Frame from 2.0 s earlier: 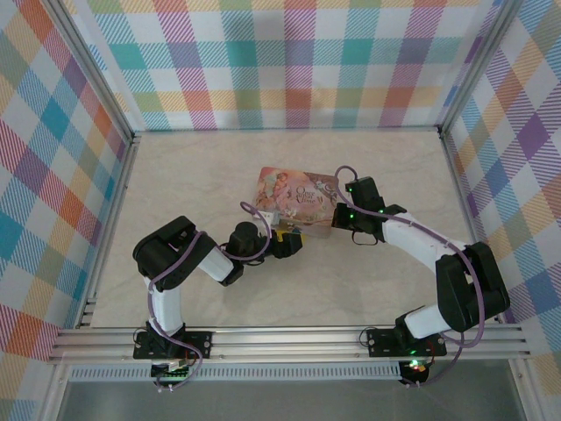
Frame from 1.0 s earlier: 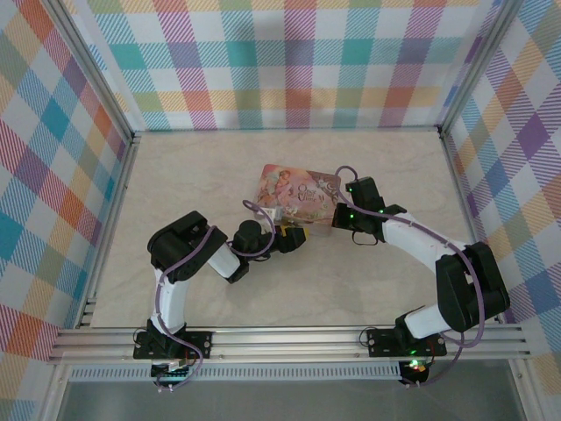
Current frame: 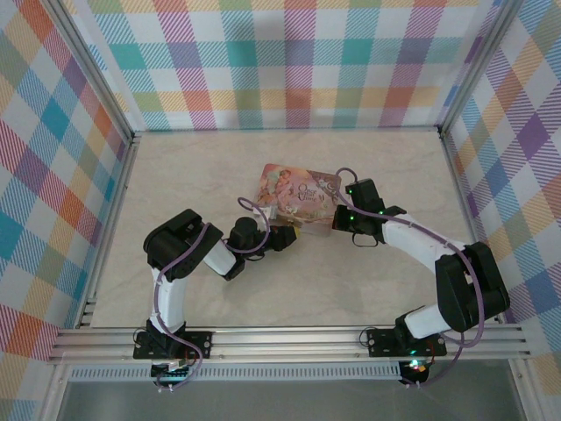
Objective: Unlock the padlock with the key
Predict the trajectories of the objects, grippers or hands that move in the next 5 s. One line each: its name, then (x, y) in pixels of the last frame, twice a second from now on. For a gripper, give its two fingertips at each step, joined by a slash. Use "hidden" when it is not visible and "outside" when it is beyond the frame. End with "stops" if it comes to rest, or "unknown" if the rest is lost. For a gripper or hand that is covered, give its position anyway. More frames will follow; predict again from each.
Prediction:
small blue padlock: (295, 229) (295, 229) (295, 232) (295, 231) hidden hidden hidden hidden hidden hidden (309, 211)
small silver key on ring: hidden hidden hidden hidden hidden (352, 200) (348, 196) (344, 205) (341, 212) (338, 218) (335, 224)
robot's left gripper: (294, 229)/(298, 229) (294, 230)/(296, 230) (293, 234)/(294, 234) (293, 235)/(295, 235) (298, 232)/(300, 231) (299, 228)/(301, 227) (302, 225)/(304, 224) (304, 225)/(305, 224) (307, 221)/(309, 220) (308, 218)/(310, 217) (309, 216)/(310, 215)
robot's right gripper: (336, 219)/(337, 219) (338, 219)/(338, 219) (349, 217)/(350, 217) (340, 195)/(340, 195) (335, 186)/(335, 186) (354, 190)/(355, 190) (353, 191)/(353, 191) (350, 201)/(350, 201) (344, 209)/(345, 209) (343, 219)/(343, 219) (339, 222)/(339, 222)

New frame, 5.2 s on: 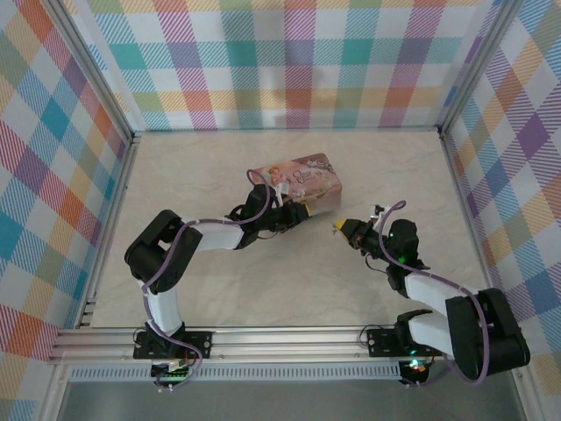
small silver key on ring: (334, 226) (329, 223) (325, 219) (321, 216) (320, 214) stops
robot's left gripper: (309, 215)/(310, 214) (311, 210)/(313, 209) (312, 208)/(314, 207) (314, 205)/(315, 204) stops
robot's right gripper: (338, 223)/(338, 223) (330, 225)/(330, 225) (325, 218)/(325, 218) (324, 215)/(324, 216) (324, 213)/(324, 214) stops

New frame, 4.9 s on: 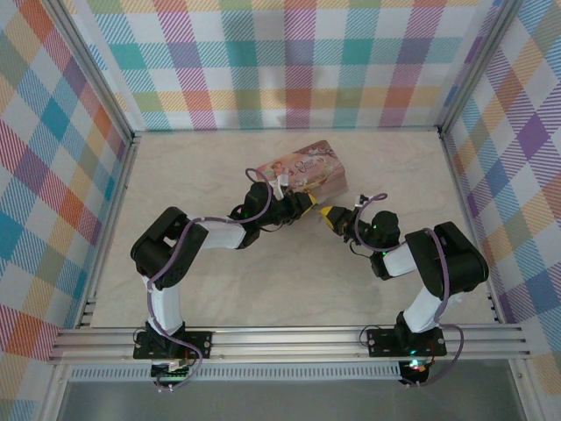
pink printed tin box: (302, 178) (302, 178) (302, 177) (302, 176) (301, 176) (300, 175) (299, 174) (298, 174) (299, 179) (299, 189) (298, 193)
small blue padlock: (314, 203) (314, 203) (315, 203) (315, 202) (314, 201) (314, 201) (313, 200) (312, 201) (311, 204) (309, 211) (306, 216)
small silver key on ring: (318, 210) (320, 210) (322, 210) (320, 209) (319, 208) (318, 207) (316, 206) (315, 207) (314, 210) (310, 218) (308, 224)
robot's left gripper: (314, 203)/(316, 201) (314, 203)/(316, 202) (315, 203)/(316, 202) (315, 203)/(316, 201) (315, 201)/(316, 200) (314, 200)/(315, 198) (314, 200)/(315, 198) (313, 200)/(314, 199) (312, 205)/(313, 204) (308, 212)/(310, 211) (305, 219)/(306, 218)
robot's right gripper: (322, 210)/(322, 210) (324, 210)/(324, 211) (325, 210)/(325, 210) (323, 209)/(323, 210) (323, 208)/(323, 208) (320, 207)/(320, 208) (320, 206)/(320, 206) (318, 203)/(318, 204) (318, 206)/(318, 211) (331, 221)/(334, 233) (333, 229)/(352, 239)

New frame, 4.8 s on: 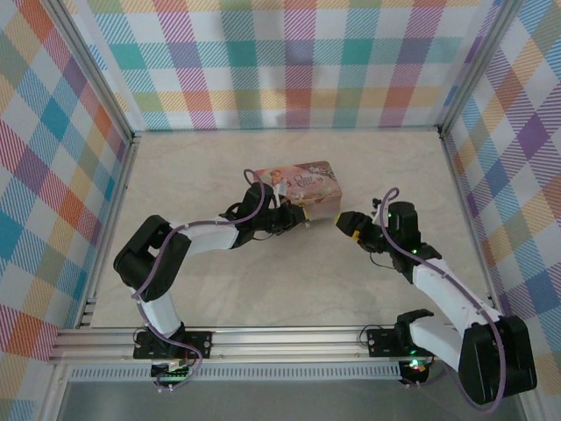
small blue padlock: (306, 216) (306, 216) (307, 216) (307, 216) hidden hidden hidden hidden hidden (299, 232) (300, 234)
small silver key on ring: (308, 224) (308, 224) (308, 225) hidden hidden hidden hidden hidden hidden hidden (300, 248)
robot's left gripper: (306, 218)/(307, 217) (304, 220)/(306, 219) (307, 219)/(308, 218) (308, 218)/(309, 217) (309, 218)/(310, 217) (308, 217)/(310, 216) (303, 224)/(308, 221) (291, 235)/(300, 230) (278, 228)/(289, 223) (249, 215)/(266, 208) (255, 207)/(271, 201)
robot's right gripper: (336, 220)/(347, 230) (323, 238)/(339, 239) (312, 239)/(324, 235) (304, 231)/(317, 227) (303, 227)/(313, 223) (309, 224)/(309, 224) (305, 231)/(305, 231) (302, 246)/(302, 246) (302, 247)/(302, 247) (300, 242)/(312, 238) (306, 241)/(318, 237)

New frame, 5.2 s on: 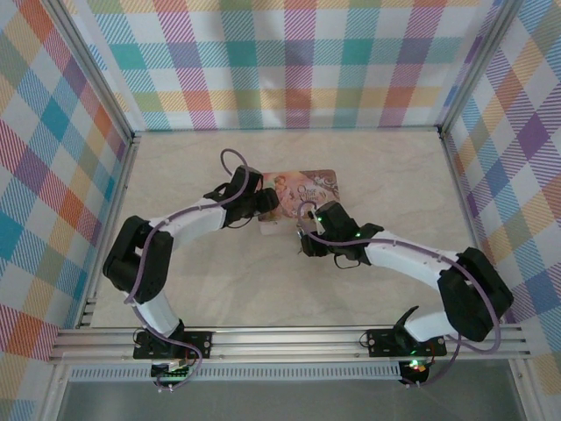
robot's left gripper: (257, 205)/(272, 199) (261, 199)/(275, 194) (261, 200)/(276, 195) (262, 200)/(276, 195) (262, 200)/(276, 195) (262, 201)/(276, 196) (264, 200)/(278, 195) (263, 201)/(277, 196) (255, 205)/(270, 198) (249, 216)/(263, 209) (252, 224)/(267, 217)
robot's right gripper: (306, 243)/(317, 240) (304, 245)/(315, 241) (307, 244)/(315, 242) (311, 242)/(311, 242) (314, 238)/(314, 238) (309, 239)/(310, 238) (304, 230)/(304, 230) (305, 228)/(305, 227) (318, 222)/(319, 221) (352, 213)/(353, 213) (377, 216)/(378, 216)

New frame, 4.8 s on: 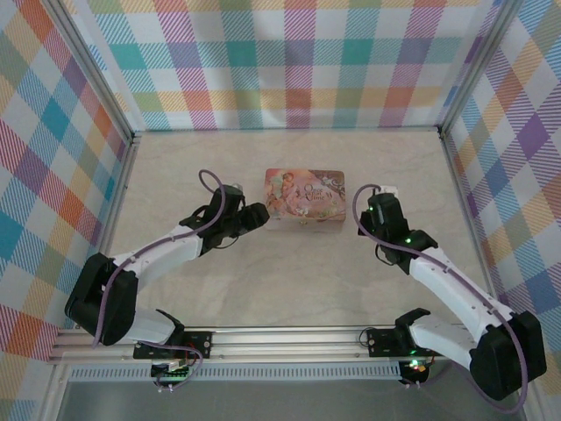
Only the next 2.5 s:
robot's left gripper: (250, 221)/(265, 214) (253, 226)/(268, 219) (254, 227)/(269, 220) (245, 227)/(268, 218) (206, 197)/(238, 189) (161, 217)/(193, 209)
robot's right gripper: (372, 213)/(372, 213) (378, 224)/(379, 224) (385, 229)/(385, 229) (379, 214)/(405, 231) (390, 203)/(421, 215) (387, 209)/(419, 215)

